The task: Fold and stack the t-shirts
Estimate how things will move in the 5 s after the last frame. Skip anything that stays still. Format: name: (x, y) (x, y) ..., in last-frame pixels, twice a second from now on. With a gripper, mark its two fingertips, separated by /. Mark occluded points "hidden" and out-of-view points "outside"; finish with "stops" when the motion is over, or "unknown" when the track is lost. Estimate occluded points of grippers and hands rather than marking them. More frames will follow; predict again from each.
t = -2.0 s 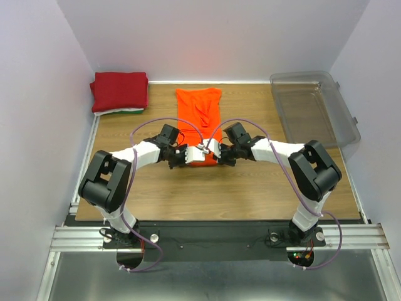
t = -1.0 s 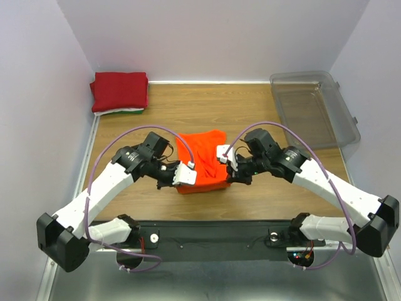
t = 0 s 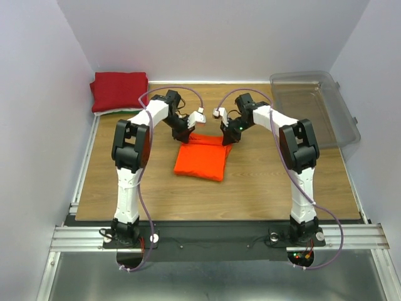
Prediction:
orange t-shirt: (202, 157) (206, 182) (206, 178) (206, 178) (208, 171) (210, 163) (209, 157) (211, 150) stops
robot's left gripper: (188, 143)/(188, 143) (188, 165)/(188, 165) (191, 148)/(192, 155) (186, 150)/(188, 152) (192, 158)/(193, 159) (193, 136)/(194, 137) (197, 146)/(198, 145) (198, 141)/(199, 141) (196, 160)/(196, 160) (197, 160)/(198, 161) (188, 170)/(189, 170)
robot's right gripper: (224, 145)/(224, 145) (227, 165)/(227, 165) (230, 160)/(232, 154) (226, 153)/(229, 150) (222, 152)/(225, 151) (216, 131)/(220, 129) (212, 143)/(215, 144) (212, 136)/(214, 137) (212, 164)/(214, 164) (215, 160)/(216, 161) (220, 166)/(221, 167)

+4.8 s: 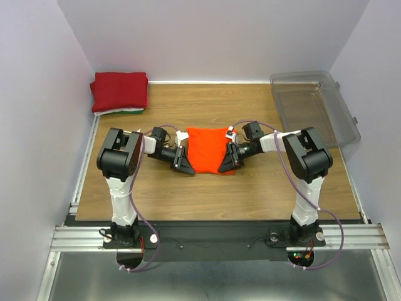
orange t-shirt: (211, 150) (211, 147) (211, 147) (211, 147) (212, 147) (212, 147) (207, 149) (205, 149) (196, 134) (172, 111) (154, 95)
robot's left gripper: (194, 173)/(195, 173) (168, 135)/(174, 141) (133, 116)/(149, 120) (135, 133)/(150, 133) (153, 148)/(166, 145) (176, 152)/(186, 144) (190, 148)/(197, 140) (192, 141)/(198, 134) (187, 122)/(187, 122) (167, 97)/(167, 97) (149, 78)/(150, 78)
robot's right gripper: (219, 171)/(220, 171) (210, 154)/(215, 152) (184, 166)/(188, 158) (188, 168)/(190, 163) (189, 164)/(189, 164) (188, 155)/(188, 155) (182, 149)/(182, 149) (182, 150)/(182, 150) (185, 150)/(197, 136) (217, 136)/(233, 125) (219, 141)/(234, 129)

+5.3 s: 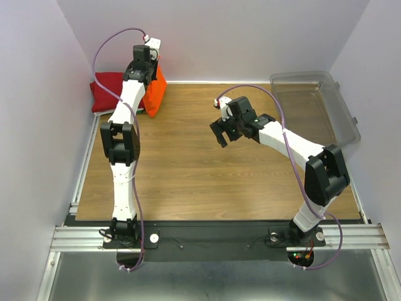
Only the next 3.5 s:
orange t-shirt: (154, 91) (150, 80) (140, 77) (130, 82) (122, 88) (117, 88) stops
robot's left gripper: (150, 72)/(151, 72) (147, 61)/(148, 61) (136, 60)/(136, 60) (117, 69)/(118, 69) (100, 78)/(110, 79) (78, 67)/(93, 70) (100, 69)/(122, 75) (150, 129)/(167, 137)
robot's right gripper: (219, 141)/(234, 129) (219, 141)/(234, 129) (219, 141)/(234, 130) (218, 143)/(233, 132) (217, 142)/(232, 130) (221, 139)/(237, 128) (240, 125)/(259, 119) (252, 148)/(270, 145)

